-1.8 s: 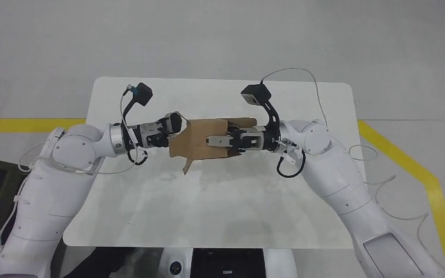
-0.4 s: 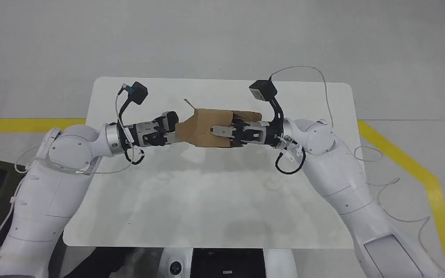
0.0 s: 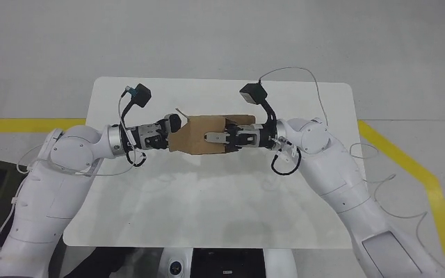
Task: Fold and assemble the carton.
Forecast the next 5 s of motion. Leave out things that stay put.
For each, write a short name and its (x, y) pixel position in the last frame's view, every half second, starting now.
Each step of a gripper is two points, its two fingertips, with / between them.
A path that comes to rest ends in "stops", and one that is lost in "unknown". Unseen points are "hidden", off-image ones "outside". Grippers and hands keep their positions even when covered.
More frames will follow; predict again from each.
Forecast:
brown cardboard carton: (209, 134) (207, 134) (209, 132) (207, 134) (206, 136) (204, 139) (201, 141) (210, 131) stops
robot's left gripper: (180, 122)/(190, 142) (183, 124)/(192, 146) (180, 122)/(190, 143) (163, 106)/(172, 121) (167, 111)/(176, 127) (173, 116)/(182, 135) (173, 116)/(182, 135) (169, 112)/(177, 129) (165, 109)/(174, 134) (159, 105)/(179, 128) (158, 106)/(175, 126)
robot's right gripper: (205, 137)/(205, 137) (203, 136)/(203, 135) (204, 134)/(204, 134) (203, 151)/(203, 151) (203, 141)/(203, 141) (200, 142)/(200, 142) (197, 144)/(197, 144) (204, 134)/(204, 134) (207, 129)/(207, 129) (205, 131)/(205, 131) (201, 132)/(201, 132)

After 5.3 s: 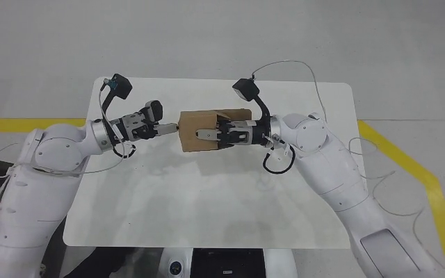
brown cardboard carton: (207, 130) (204, 133) (202, 136) (211, 136) (216, 139) (217, 143) (220, 146) stops
robot's left gripper: (161, 108)/(177, 129) (167, 111)/(181, 134) (173, 115)/(184, 137) (163, 108)/(177, 129) (167, 113)/(184, 152) (174, 125)/(188, 168) (176, 129)/(190, 173) (187, 131)/(199, 175) (187, 130)/(200, 173) (194, 126)/(209, 167) (201, 127)/(215, 167)
robot's right gripper: (196, 134)/(196, 134) (192, 138)/(192, 138) (190, 140)/(190, 139) (204, 134)/(204, 134) (206, 140)/(207, 140) (206, 141)/(209, 143) (210, 143)/(216, 146) (213, 148)/(222, 147) (221, 142)/(229, 142) (235, 142)/(241, 137) (237, 132)/(238, 131)

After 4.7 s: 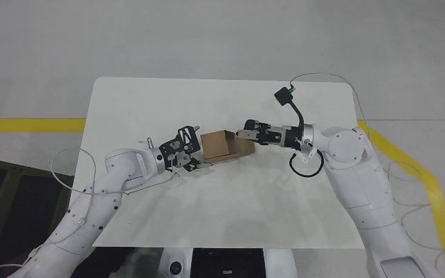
brown cardboard carton: (222, 146) (222, 146) (222, 148) (222, 150) (221, 152) (221, 153) (222, 154) stops
robot's left gripper: (196, 126)/(211, 167) (204, 127)/(218, 167) (205, 127)/(219, 167) (206, 129)/(219, 169) (207, 130)/(219, 171) stops
robot's right gripper: (238, 135)/(244, 129) (239, 147)/(239, 147) (242, 155)/(242, 155) (231, 152)/(231, 152) (221, 152)/(221, 152) (220, 153)/(220, 153) (235, 157)/(235, 157) (239, 148)/(239, 148) (233, 150)/(233, 150) (234, 155)/(234, 155) (238, 154)/(239, 154)

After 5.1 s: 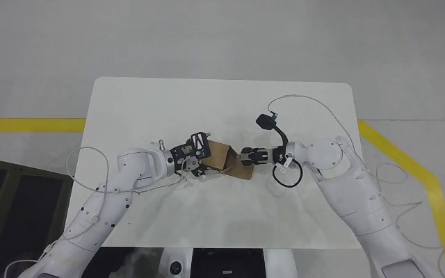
robot's right gripper: (239, 157)/(239, 157) (233, 161)/(233, 161) (223, 160)/(223, 160) (217, 159)/(217, 159) (216, 157)/(216, 157) (229, 158)/(229, 158) (250, 163)/(254, 163) (245, 159)/(252, 160) (232, 161)/(239, 162) (227, 158)/(235, 157) (228, 151)/(234, 152)

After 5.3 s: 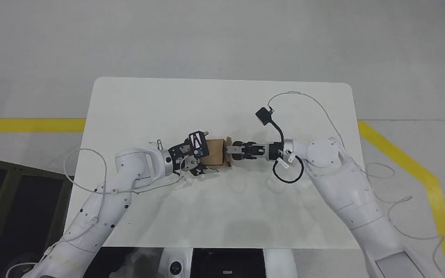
robot's left gripper: (205, 132)/(217, 173) (205, 132)/(217, 173) (205, 133)/(217, 173) (205, 132)/(217, 173) (205, 132)/(217, 173) (205, 132)/(217, 173) (199, 130)/(211, 172) (174, 109)/(193, 150) (148, 76)/(174, 114) (132, 57)/(161, 94) (123, 51)/(155, 85)
robot's right gripper: (226, 149)/(231, 150) (227, 149)/(231, 150) (229, 151)/(232, 151) (225, 155)/(227, 155) (219, 156)/(223, 156) (224, 155)/(227, 155) (227, 145)/(233, 143) (249, 134)/(254, 116) (271, 110)/(287, 77) (289, 94)/(317, 55) (290, 92)/(320, 53)

